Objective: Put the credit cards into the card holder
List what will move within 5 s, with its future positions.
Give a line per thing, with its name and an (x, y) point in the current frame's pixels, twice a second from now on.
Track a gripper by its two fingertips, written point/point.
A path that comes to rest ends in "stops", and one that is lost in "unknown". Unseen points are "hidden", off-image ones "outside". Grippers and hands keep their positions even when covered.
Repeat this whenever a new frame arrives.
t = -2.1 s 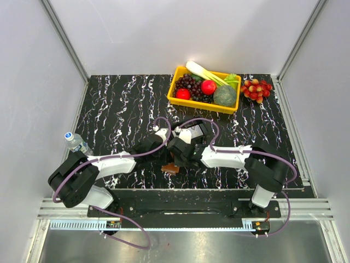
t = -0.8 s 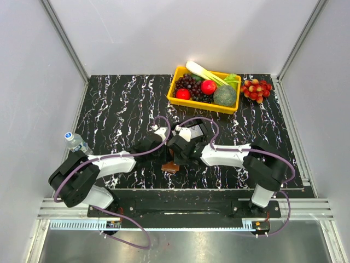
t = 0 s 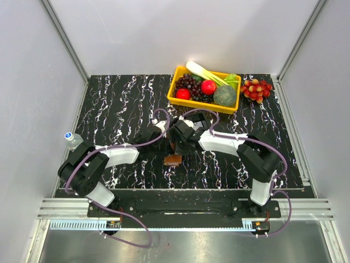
brown leather card holder: (174, 154) (175, 151) (176, 150) (177, 159) (176, 171) (168, 171) (167, 172) (170, 172) (172, 178) stops
left gripper: (174, 153)/(174, 147) (175, 150)/(176, 145) (177, 149)/(176, 144) (178, 158)/(177, 154) (177, 171)/(177, 166) (171, 174)/(174, 170) (161, 182)/(165, 177) (165, 179)/(172, 174) (164, 167)/(170, 162) (163, 180)/(168, 176) (167, 180)/(173, 176)
right gripper: (177, 155)/(175, 149) (178, 152)/(176, 146) (186, 153)/(183, 147) (190, 154)/(188, 147) (191, 155)/(189, 149) (187, 158)/(185, 152) (172, 151)/(170, 145) (173, 158)/(171, 151) (185, 170)/(183, 166) (185, 165)/(183, 160) (184, 166)/(182, 161)

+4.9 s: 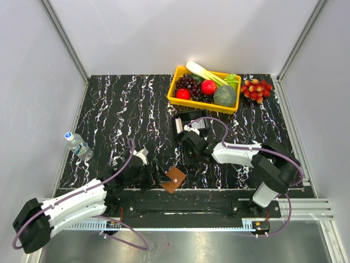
left gripper: (166, 182)/(171, 179) (171, 171)/(177, 168) (177, 159)/(183, 156) (161, 155)/(168, 150) (161, 173)/(167, 169) (168, 167)/(174, 163) (172, 157)/(179, 154) (164, 157)/(170, 153) (162, 159)/(168, 156) stops
right gripper: (184, 165)/(182, 159) (185, 169)/(183, 164) (186, 173)/(184, 169) (186, 170)/(183, 166) (181, 168)/(178, 164) (182, 170)/(179, 166) (183, 172)/(179, 169) (177, 173)/(171, 170) stops

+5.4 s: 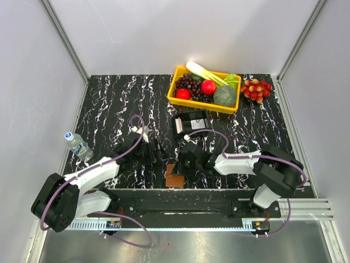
left gripper: (163, 161)/(169, 157) (164, 162)/(169, 158) (164, 162)/(170, 159) (164, 163)/(170, 160) (164, 165)/(170, 162) (164, 168)/(168, 166) (166, 174)/(170, 172) (169, 177)/(172, 174) (171, 176)/(173, 174) stops

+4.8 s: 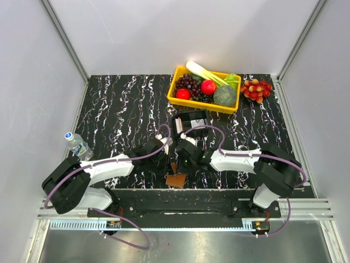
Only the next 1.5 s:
left gripper: (172, 175)/(174, 173) (173, 174)/(175, 172) (171, 173)/(173, 171) (163, 161)/(165, 154)
right gripper: (179, 174)/(176, 172) (179, 174)/(177, 171) (179, 175)/(177, 171) (191, 163)/(190, 156)

